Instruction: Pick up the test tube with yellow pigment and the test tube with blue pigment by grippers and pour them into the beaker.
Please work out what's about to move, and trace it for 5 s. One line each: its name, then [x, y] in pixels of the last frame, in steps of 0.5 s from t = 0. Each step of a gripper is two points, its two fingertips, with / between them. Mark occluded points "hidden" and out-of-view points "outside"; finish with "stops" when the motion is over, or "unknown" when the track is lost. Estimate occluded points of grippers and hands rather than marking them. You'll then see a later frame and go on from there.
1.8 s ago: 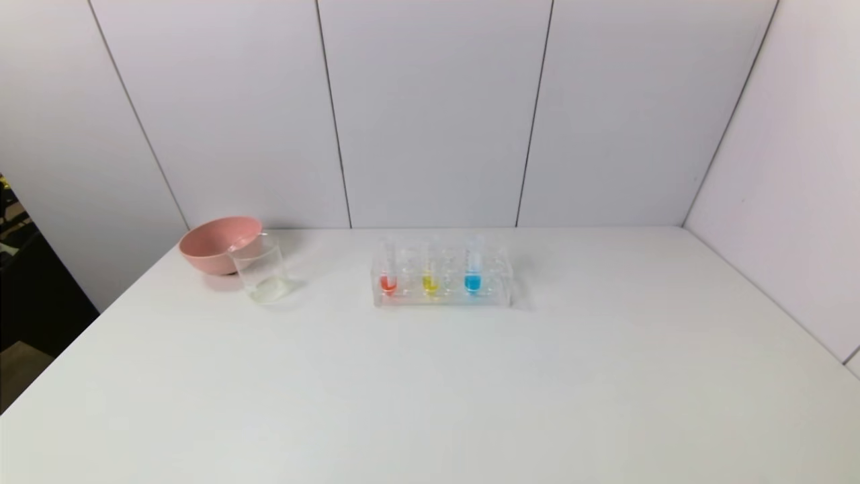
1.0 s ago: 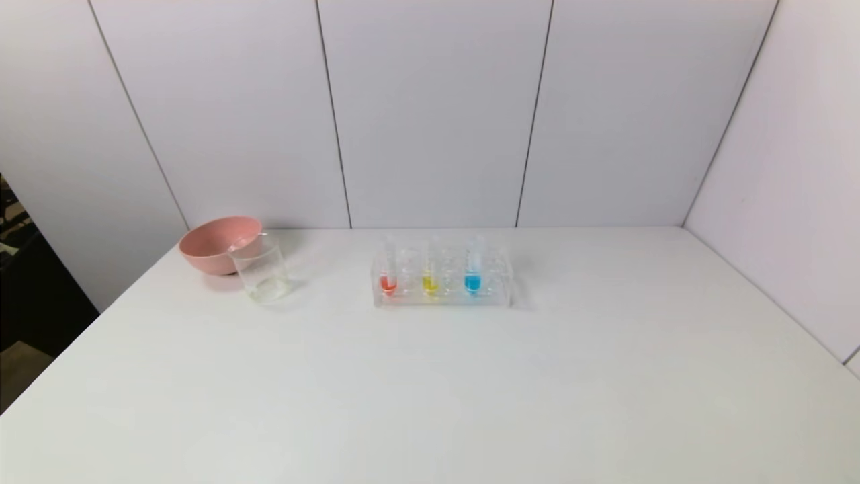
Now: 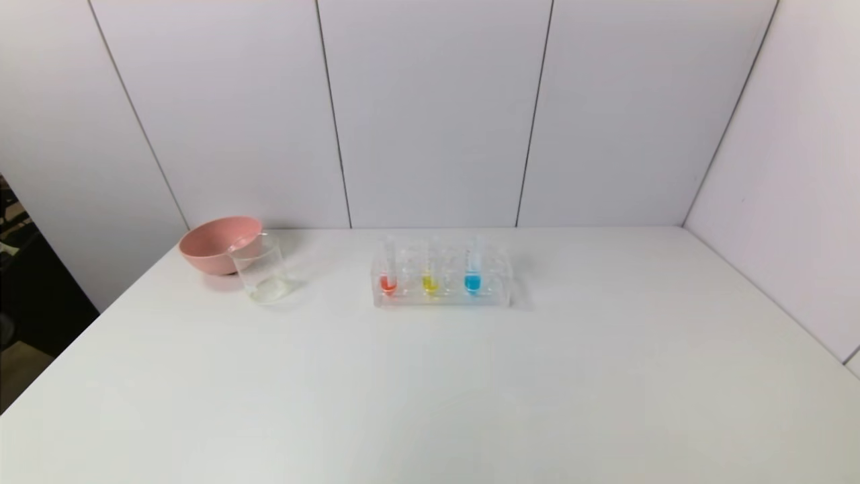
robot's left gripper: outside [52, 221]/[139, 216] [207, 206]/[275, 206] [290, 214]/[360, 212] [347, 245]/[417, 246] [373, 268]/[439, 272] [385, 265]/[446, 268] [392, 254]/[450, 256] [394, 251]/[449, 252] [391, 248]/[445, 248] [393, 243]/[445, 243]

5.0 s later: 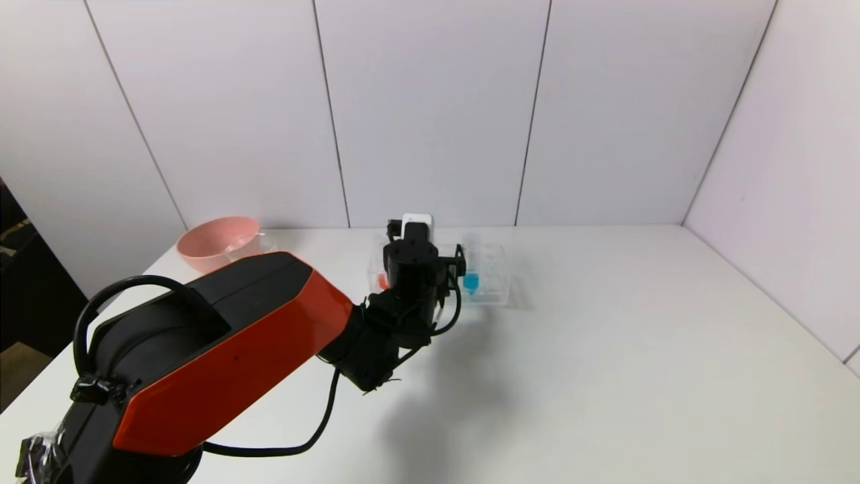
test tube with yellow pigment: hidden hidden hidden hidden hidden hidden hidden hidden hidden [359, 172] [275, 172]
robot's left gripper: [393, 243]/[445, 243] [393, 246]/[441, 246] [397, 251]/[435, 251] [411, 251]/[425, 252] [411, 252]/[425, 252] [410, 246]/[425, 247] [414, 232]/[430, 233] [414, 204]/[430, 205] [413, 182]/[430, 183] [367, 153]/[386, 153] [275, 153]/[293, 152]

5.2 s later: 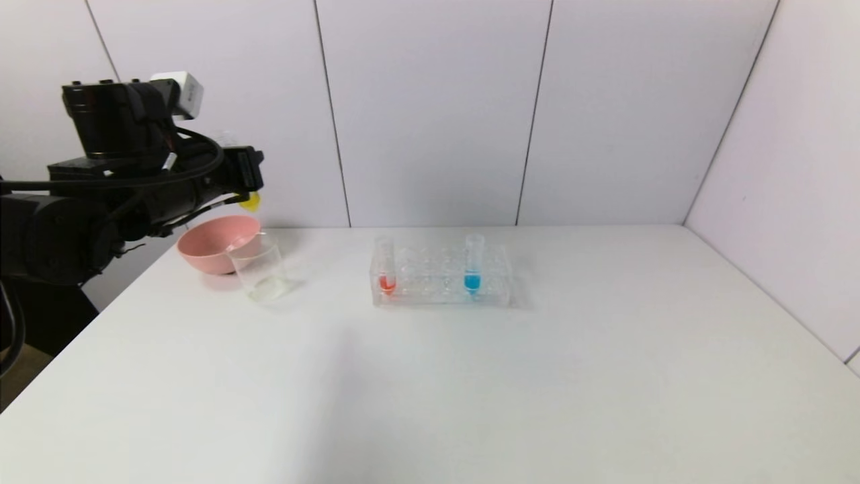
test tube with yellow pigment: [239, 172] [176, 172] [151, 173] [153, 178] [151, 188] [149, 191] [140, 193] [129, 197] [140, 204] [155, 214] [163, 221]
robot's left gripper: [244, 156]/[262, 155] [174, 160]/[192, 158] [154, 160]/[172, 159] [153, 166]/[171, 164] [152, 178]/[171, 177] [159, 178]/[176, 179] [158, 179]/[172, 184] [155, 182]/[165, 192] [163, 194]/[170, 206] [187, 209]/[190, 221] [189, 214]/[192, 228]

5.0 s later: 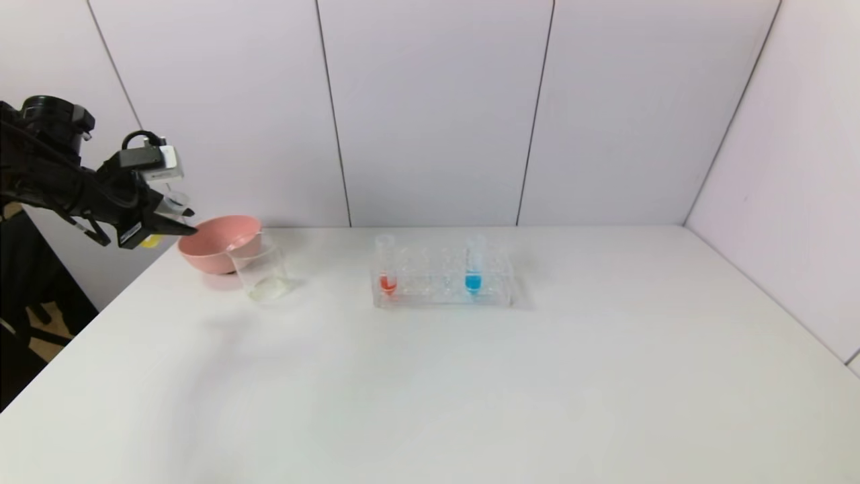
test tube with yellow pigment: [163, 221] [168, 218] [173, 218] [180, 220] [187, 222] [192, 221] [198, 221] [191, 231] [187, 235] stops
robot's left gripper: [189, 214]/[192, 228] [192, 207]/[194, 221] [201, 209]/[202, 224] [208, 209]/[209, 224] [214, 214]/[213, 228] [220, 214]/[218, 229] [221, 215]/[219, 229] [216, 227]/[214, 242] [209, 234]/[207, 249] [201, 239]/[199, 254] [203, 239]/[200, 253]

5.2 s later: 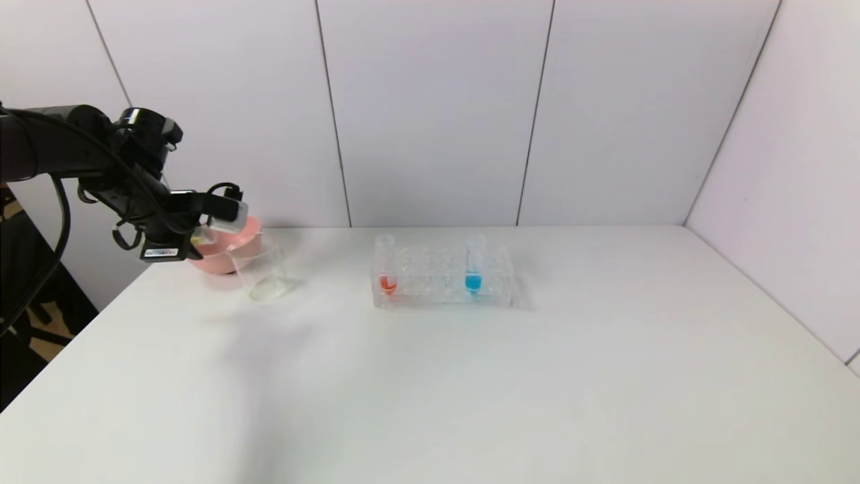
test tube with yellow pigment: [185, 238] [193, 240] [198, 243] [203, 245] [204, 246] [204, 245] [204, 245] [204, 245] [203, 245] [203, 243] [199, 235]

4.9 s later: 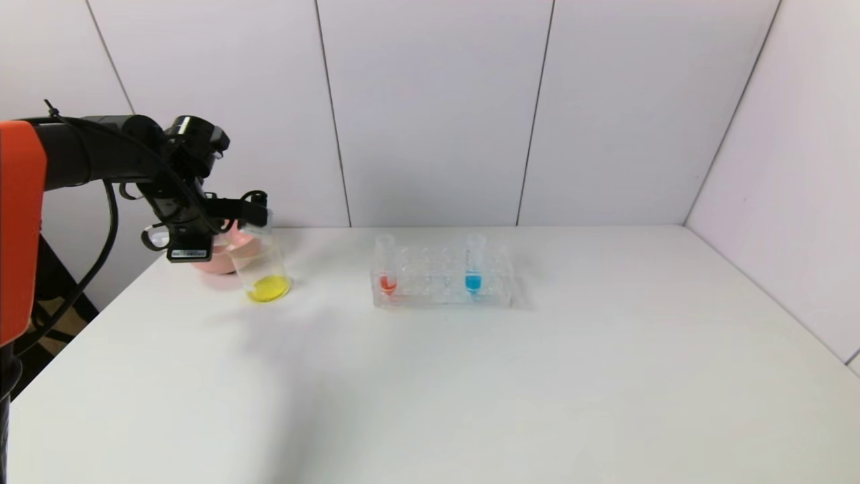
test tube with yellow pigment: [202, 238] [195, 214] [186, 179] [186, 167] [201, 196] [216, 230] [224, 249] stops
robot's left gripper: [208, 238]/[207, 253] [210, 207]/[220, 217] [195, 141]/[209, 141] [191, 153]/[205, 153] [204, 186]/[217, 186] [197, 188]/[226, 187] [183, 152]/[233, 152] [166, 124]/[226, 124] [123, 145]/[201, 144] [120, 189]/[203, 191] [189, 208]/[264, 206]

